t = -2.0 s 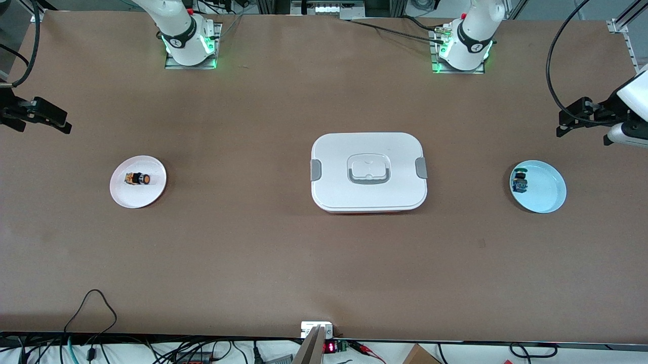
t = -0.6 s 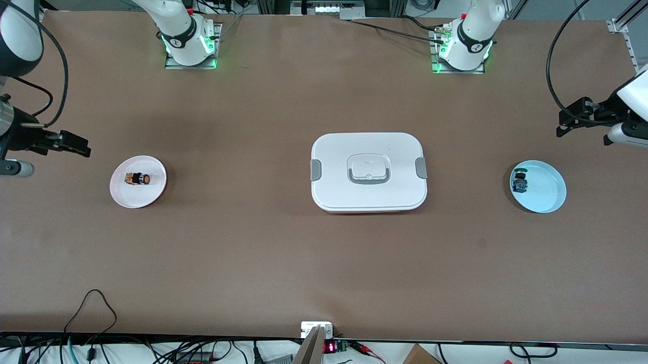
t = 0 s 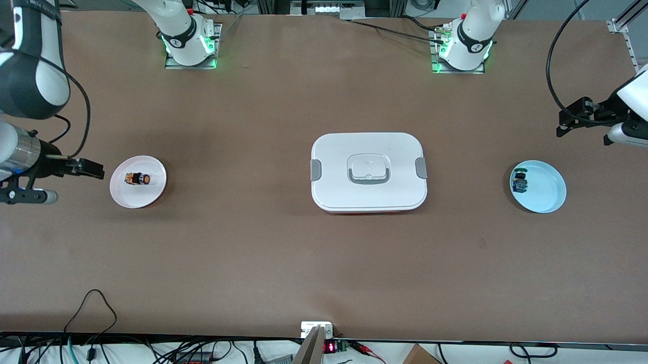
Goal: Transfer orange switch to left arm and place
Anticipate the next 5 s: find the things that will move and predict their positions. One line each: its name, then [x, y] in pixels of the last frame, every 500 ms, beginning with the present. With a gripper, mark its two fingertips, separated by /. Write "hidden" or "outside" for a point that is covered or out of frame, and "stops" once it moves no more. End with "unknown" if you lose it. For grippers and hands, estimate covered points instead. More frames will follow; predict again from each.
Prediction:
robot's right gripper: [65, 173]/[101, 176] [65, 189]/[98, 194] [89, 190]/[118, 194] [107, 183]/[134, 186] [114, 182]/[141, 184] [121, 178]/[147, 179] [124, 177]/[150, 178] [123, 176]/[148, 177] [128, 177]/[147, 178] [126, 181]/[146, 182] [117, 186]/[138, 186]

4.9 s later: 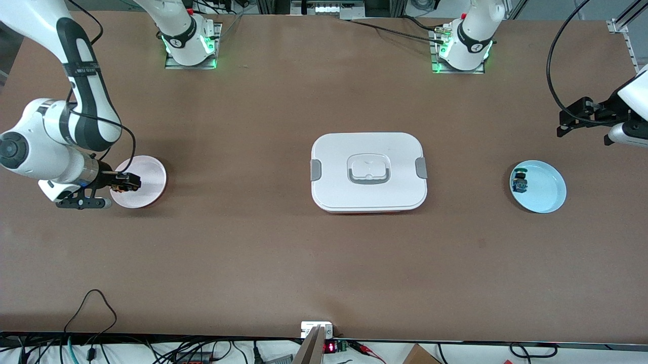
orange and black switch: [126, 183] [137, 183] [178, 185] [240, 163] [294, 142] [333, 124] [353, 114] [362, 111] [364, 111] [363, 113] [361, 116]
robot's left gripper: [559, 134]/[602, 142] [559, 134]/[601, 142] [521, 151]/[559, 162] [514, 146]/[543, 154] [473, 139]/[476, 143] [411, 125]/[417, 128] [359, 119]/[366, 122] [364, 117]/[370, 118] [373, 112]/[378, 115] [367, 110]/[372, 113] [362, 109]/[367, 112]
robot's right gripper: [117, 184]/[138, 184] [128, 188]/[151, 184] [166, 192]/[191, 183] [232, 183]/[254, 163] [297, 154]/[309, 125] [338, 143]/[342, 111] [361, 134]/[363, 98] [370, 131]/[372, 96] [373, 131]/[375, 96] [371, 133]/[373, 98] [368, 136]/[371, 101]

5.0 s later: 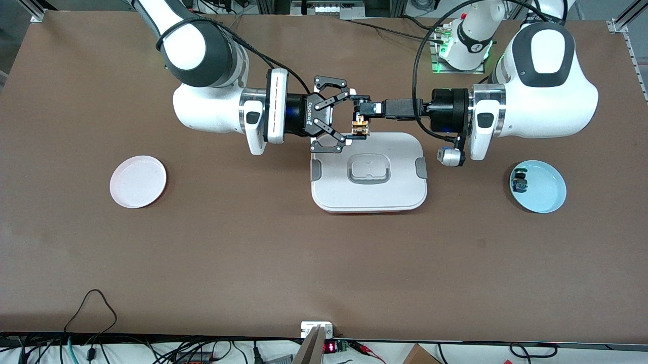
orange and black switch: [360, 116] [364, 116] [367, 115] [412, 122] [463, 130] [511, 143] [547, 168] [548, 181] [546, 186] stops
robot's left gripper: [362, 109]/[367, 112] [358, 111]/[362, 114] [360, 113]/[363, 116] [389, 117]/[392, 120] [457, 124]/[464, 126] [505, 142]/[518, 142] [539, 167]/[552, 167] [541, 182]/[554, 183] [538, 185]/[550, 185] [537, 185]/[556, 186] [546, 194]/[577, 196]
robot's right gripper: [368, 136]/[371, 101] [373, 132]/[375, 97] [372, 135]/[375, 94] [351, 156]/[357, 110] [311, 182]/[321, 137] [272, 175]/[273, 133] [223, 158]/[225, 122] [172, 161]/[191, 138] [118, 153]/[151, 147] [55, 149]/[95, 151] [46, 152]/[86, 155]

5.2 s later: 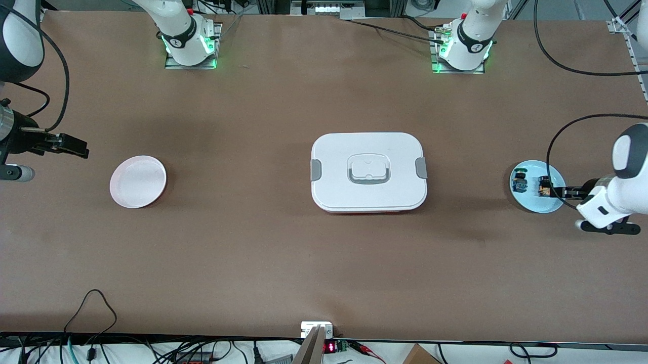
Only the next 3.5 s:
robot's left gripper: [554, 193]/[587, 194] [564, 184]/[603, 188] [540, 169]/[582, 176] [565, 143]/[606, 147] [555, 134]/[594, 137] stops
robot's right gripper: [46, 151]/[86, 154] [46, 153]/[85, 155] [44, 152]/[84, 153] [35, 151]/[76, 153] [31, 140]/[72, 143] [32, 130]/[73, 133] stops

